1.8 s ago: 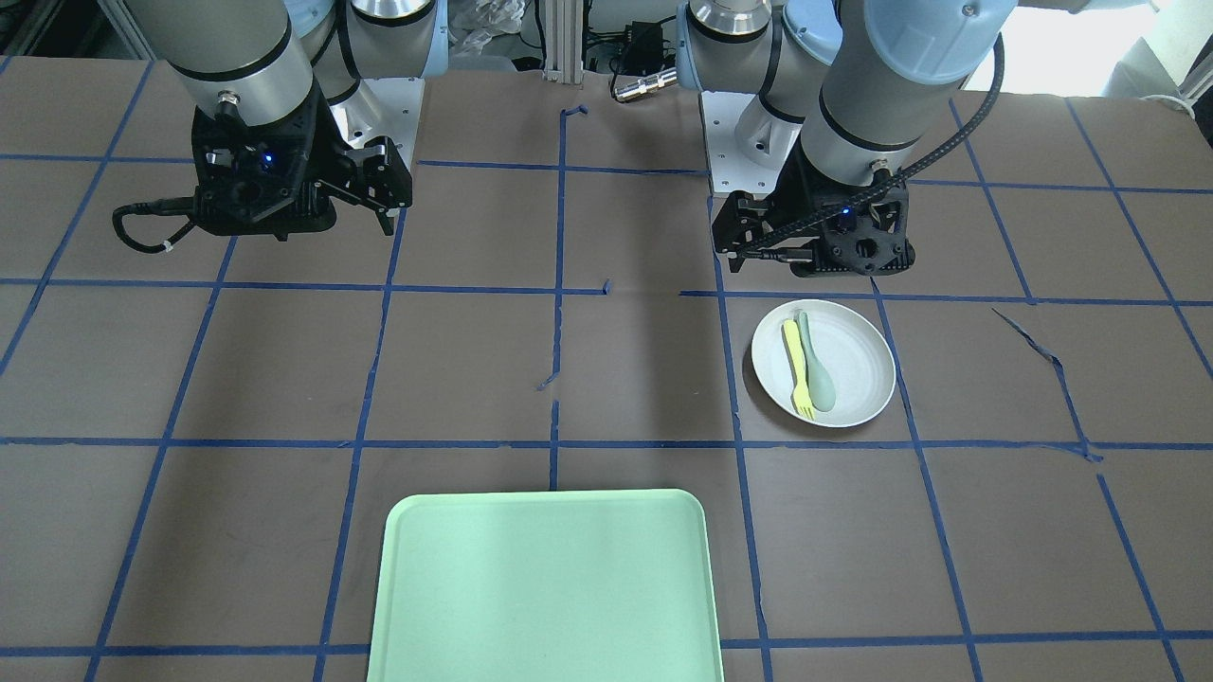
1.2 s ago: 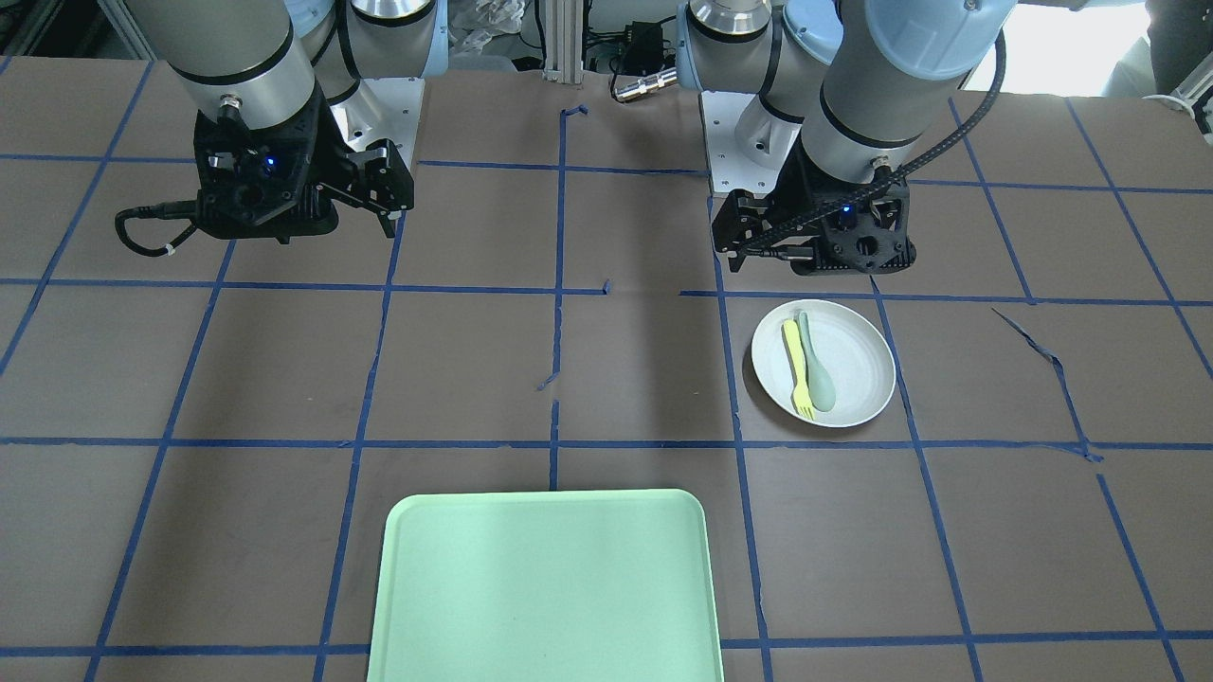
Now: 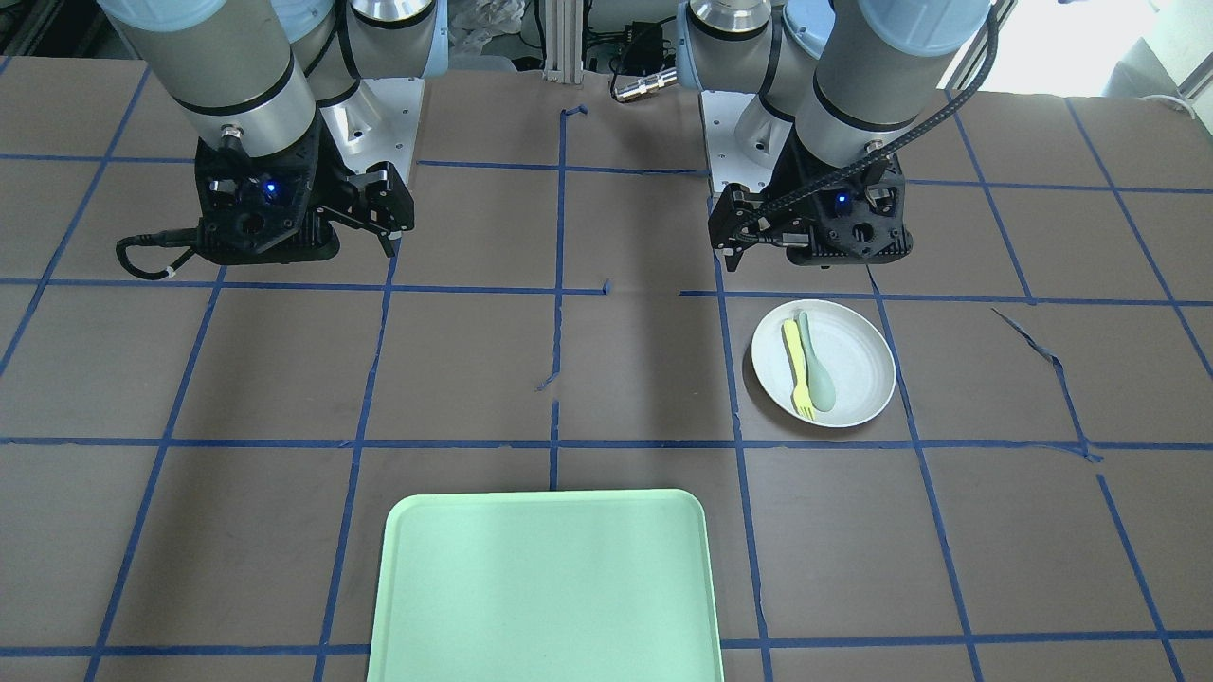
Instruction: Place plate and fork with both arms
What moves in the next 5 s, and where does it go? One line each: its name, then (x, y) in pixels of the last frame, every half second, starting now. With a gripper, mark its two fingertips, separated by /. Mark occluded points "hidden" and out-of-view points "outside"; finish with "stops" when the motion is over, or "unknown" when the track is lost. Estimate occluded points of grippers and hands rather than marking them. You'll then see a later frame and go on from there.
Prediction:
white round plate: (823, 364) (823, 364) (823, 364) (823, 364) (823, 364) (823, 364) (829, 364) (835, 364) (810, 400) (779, 444) (720, 494)
yellow plastic fork: (796, 368) (796, 368) (796, 368) (796, 368) (796, 368) (796, 368) (801, 368) (806, 368) (781, 404) (749, 449) (690, 501)
pale green spoon: (815, 364) (815, 364) (815, 364) (815, 364) (815, 364) (815, 364) (821, 364) (827, 364) (803, 399) (772, 441) (714, 491)
robot's left gripper: (818, 263)/(734, 267) (821, 266)/(737, 271) (857, 276)/(774, 282) (951, 307)/(879, 311) (936, 336)/(882, 330) (899, 344)/(866, 339) (892, 349)/(865, 346) (891, 356)/(887, 356) (905, 370)/(902, 369) (869, 406)/(866, 406) (769, 499)/(767, 499)
robot's right gripper: (389, 250)/(293, 256) (390, 255)/(294, 261) (390, 273)/(294, 279) (390, 290)/(295, 296) stops

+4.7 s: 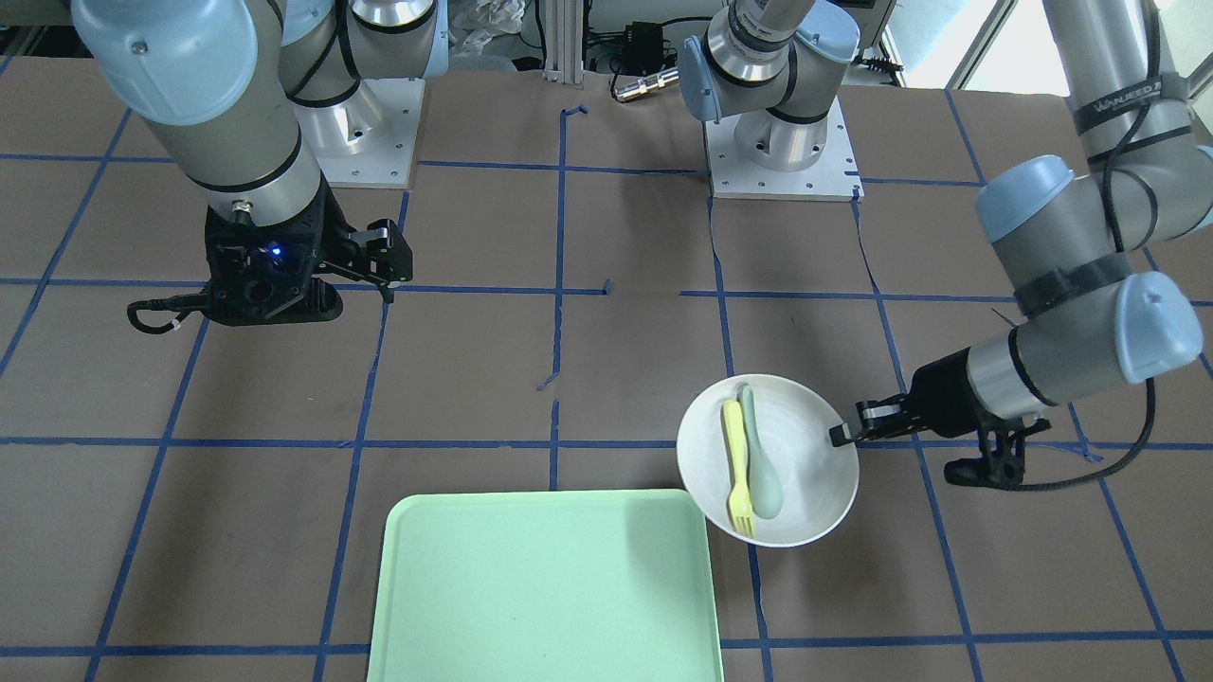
white round plate: (768, 460) (690, 515) (613, 569) (570, 595) (559, 595) (548, 595) stops
yellow plastic fork: (737, 466) (662, 523) (586, 579) (544, 606) (533, 605) (522, 604) stops
pale green spoon: (760, 457) (685, 511) (610, 566) (569, 593) (560, 593) (550, 593) stops
robot's left gripper: (834, 438)/(832, 438) (727, 533)/(725, 533) (669, 573)/(666, 574) (649, 578)/(646, 578) (637, 574)/(635, 574) (634, 578)/(616, 578) (745, 535)/(673, 537) (844, 445)/(764, 445) (850, 419)/(772, 419) (853, 407)/(774, 407) (846, 401)/(769, 401)
robot's right gripper: (388, 296)/(294, 301) (388, 296)/(295, 301) (390, 296)/(297, 301) (390, 296)/(297, 301) (389, 296)/(297, 301) (389, 301)/(296, 306) (396, 393)/(302, 398) (444, 508)/(362, 515) (493, 570)/(440, 573) (515, 588)/(469, 590) (523, 587)/(480, 589)

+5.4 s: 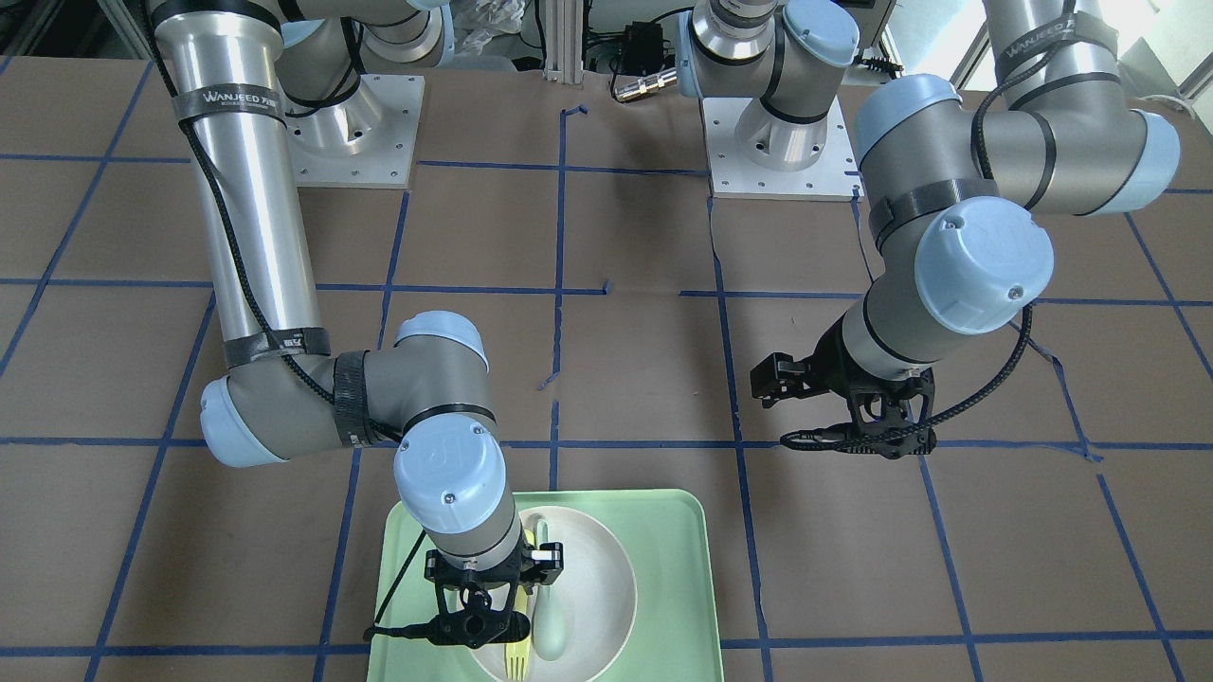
yellow plastic fork: (519, 604) (515, 605) (510, 606) (502, 606) (476, 608) (432, 613) (422, 614) (438, 612) stops
robot's left gripper: (845, 400)/(769, 400) (845, 400)/(768, 400) (845, 400)/(768, 400) (845, 400)/(768, 400) (845, 400)/(769, 400) (845, 401)/(769, 400) (845, 401)/(768, 400) (847, 399)/(770, 399) (858, 375)/(777, 376) (837, 317)/(755, 324) (800, 295)/(718, 296)
robot's right gripper: (528, 585)/(486, 587) (529, 585)/(487, 587) (523, 585)/(493, 587) (512, 585)/(503, 586) (496, 577)/(486, 578) (425, 593)/(415, 594) (423, 594)/(413, 595) (438, 584)/(377, 588) (429, 499)/(340, 504) (402, 369)/(308, 373) (396, 318)/(300, 322)

